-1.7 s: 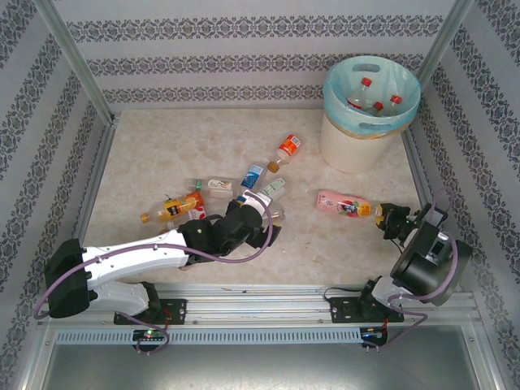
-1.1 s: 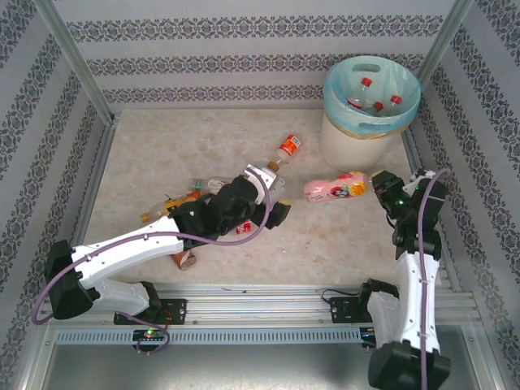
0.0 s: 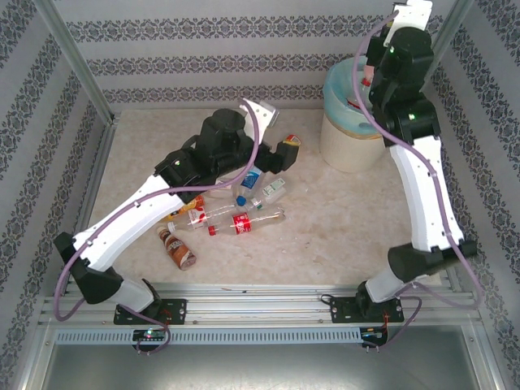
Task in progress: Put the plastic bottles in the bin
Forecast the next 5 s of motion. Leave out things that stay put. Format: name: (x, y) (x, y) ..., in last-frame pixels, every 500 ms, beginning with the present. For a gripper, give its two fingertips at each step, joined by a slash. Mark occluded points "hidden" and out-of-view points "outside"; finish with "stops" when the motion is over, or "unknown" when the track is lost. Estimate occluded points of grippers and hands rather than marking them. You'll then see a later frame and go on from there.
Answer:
robot's left gripper: (268, 128)/(295, 145) (251, 142)/(278, 157) (245, 145)/(272, 160) (245, 146)/(272, 160) (245, 145)/(273, 160) (228, 155)/(257, 170) (195, 207)/(223, 217) (187, 240)/(212, 239) (158, 233)/(183, 227) (143, 235)/(169, 228) (141, 235)/(167, 228)
robot's right gripper: (397, 27)/(407, 28) (368, 62)/(375, 63) (352, 86)/(359, 87) (349, 99)/(355, 100) (351, 84)/(367, 87) (354, 63)/(375, 67) (272, 157)/(286, 147) (248, 224)/(251, 206) (227, 235)/(225, 220) (213, 238)/(210, 222) (214, 240)/(211, 226)

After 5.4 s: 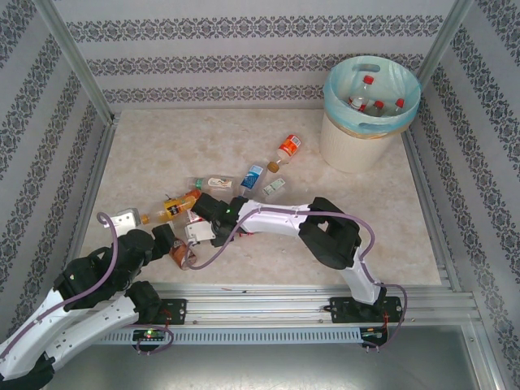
red-capped Coca-Cola bottle: (248, 227) (283, 187) (334, 134) (362, 83) (373, 97) (371, 105) (370, 106) (371, 104) hidden (371, 104) (371, 104)
robot's left gripper: (141, 236)/(167, 228) (154, 207)/(183, 206) (231, 136)/(259, 144) (272, 143)/(296, 154) (259, 155)/(283, 165) (258, 161)/(282, 171) (257, 161)/(282, 171) (257, 161)/(282, 171) (248, 163)/(275, 172) (185, 202)/(213, 203) (165, 221)/(192, 216)
robot's right gripper: (216, 237)/(214, 228) (219, 211)/(218, 202) (308, 96)/(317, 90) (369, 18)/(381, 17) (380, 38)/(390, 38) (379, 80)/(388, 81) (374, 80)/(393, 83) (387, 57)/(399, 58) (360, 74)/(374, 76) (278, 101)/(296, 91) (211, 201)/(215, 184)

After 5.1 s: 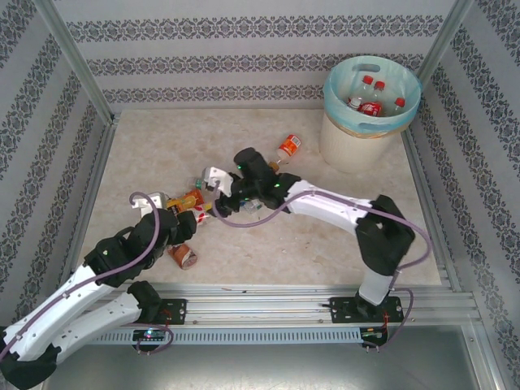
clear bottle with red-and-white label: (203, 214) (209, 213) (215, 212) (221, 218) (226, 221) (228, 218) (229, 216) (256, 191) (292, 158) hidden hidden
robot's left gripper: (162, 222)/(189, 216) (137, 223)/(164, 214) (135, 225)/(162, 216) (135, 225)/(163, 217) (131, 226)/(159, 218) (129, 228)/(157, 220) (128, 227)/(156, 219) (136, 210)/(165, 204) (210, 164)/(235, 168) (257, 169)/(281, 179) (239, 172)/(264, 182)
robot's right gripper: (205, 207)/(208, 189) (192, 224)/(192, 206) (203, 225)/(203, 208) (210, 228)/(212, 209) (193, 231)/(194, 212) (192, 233)/(192, 217) (195, 227)/(195, 218) (200, 192)/(202, 184) (308, 80)/(317, 75) (363, 28)/(373, 27) (370, 46)/(379, 46)

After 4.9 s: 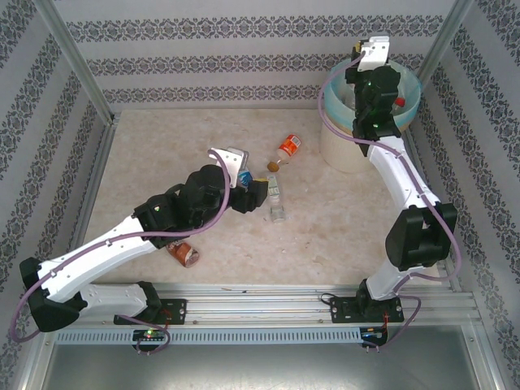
brown Nescafe bottle: (180, 248) (180, 248) (180, 248) (180, 248) (180, 248) (180, 248) (180, 248) (180, 248) (178, 241) (174, 205) (185, 187)
robot's left gripper: (240, 172)/(264, 182) (238, 178)/(263, 187) (236, 177)/(262, 186) (235, 177)/(261, 186) (234, 177)/(260, 187) (202, 188)/(230, 193) (163, 230)/(189, 221) (168, 256)/(191, 244) (178, 252)/(192, 245) (170, 221)/(182, 215) (192, 190)/(206, 194)
robot's right gripper: (364, 44)/(372, 44) (386, 56)/(394, 57) (386, 73)/(400, 74) (397, 71)/(413, 74) (400, 60)/(414, 65) (361, 86)/(375, 89) (272, 134)/(287, 130) (256, 156)/(271, 151) (255, 161)/(270, 157) (261, 155)/(276, 150) (260, 154)/(272, 146)

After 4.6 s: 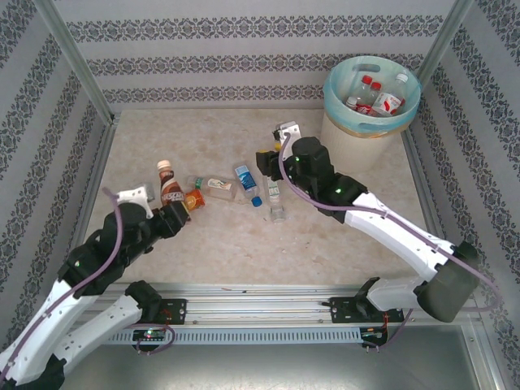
brown Nescafe bottle: (172, 193) (190, 186) (208, 179) (213, 179) hidden hidden hidden (358, 98) (358, 101) hidden (362, 111)
robot's left gripper: (172, 210)/(185, 206) (198, 187)/(210, 193) (206, 187)/(217, 198) (208, 188)/(218, 199) (191, 176)/(217, 200) (186, 172)/(214, 191) (179, 175)/(207, 191) (176, 177)/(205, 192) (179, 180)/(206, 194) stops
robot's right gripper: (260, 152)/(275, 147) (258, 159)/(269, 148) (236, 151)/(243, 140) (214, 153)/(216, 147) (248, 126)/(251, 123) (364, 27)/(372, 26) (355, 61)/(362, 60) (363, 64)/(371, 64) (359, 89)/(366, 88) (358, 98)/(366, 98) (363, 77)/(382, 78)

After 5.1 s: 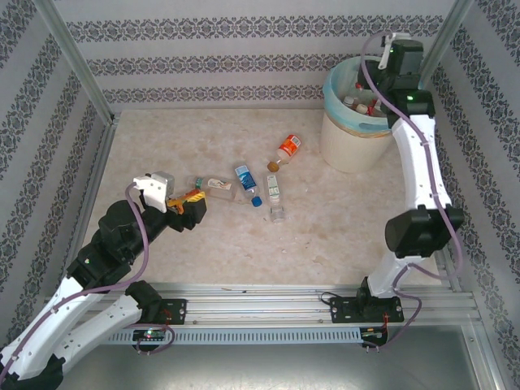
orange-capped juice bottle: (175, 208) (175, 208) (175, 208) (175, 208) (175, 210) (179, 215) (191, 215) (220, 189) (274, 138) (371, 71) (368, 69)
robot's left gripper: (177, 181)/(205, 193) (169, 196)/(200, 199) (184, 206)/(211, 204) (137, 213)/(163, 201) (107, 227)/(134, 211) (105, 228)/(132, 212) (109, 228)/(136, 211) (111, 224)/(138, 208) (155, 198)/(180, 192) (192, 193)/(215, 192) (189, 194)/(212, 193)
robot's right gripper: (368, 67)/(388, 70) (302, 107)/(321, 101) (272, 152)/(287, 147) (199, 201)/(206, 184) (169, 219)/(172, 200) (176, 224)/(176, 205) (186, 219)/(186, 206) (207, 211)/(211, 200) (262, 137)/(272, 130) (374, 63)/(389, 63) (359, 62)/(373, 64)

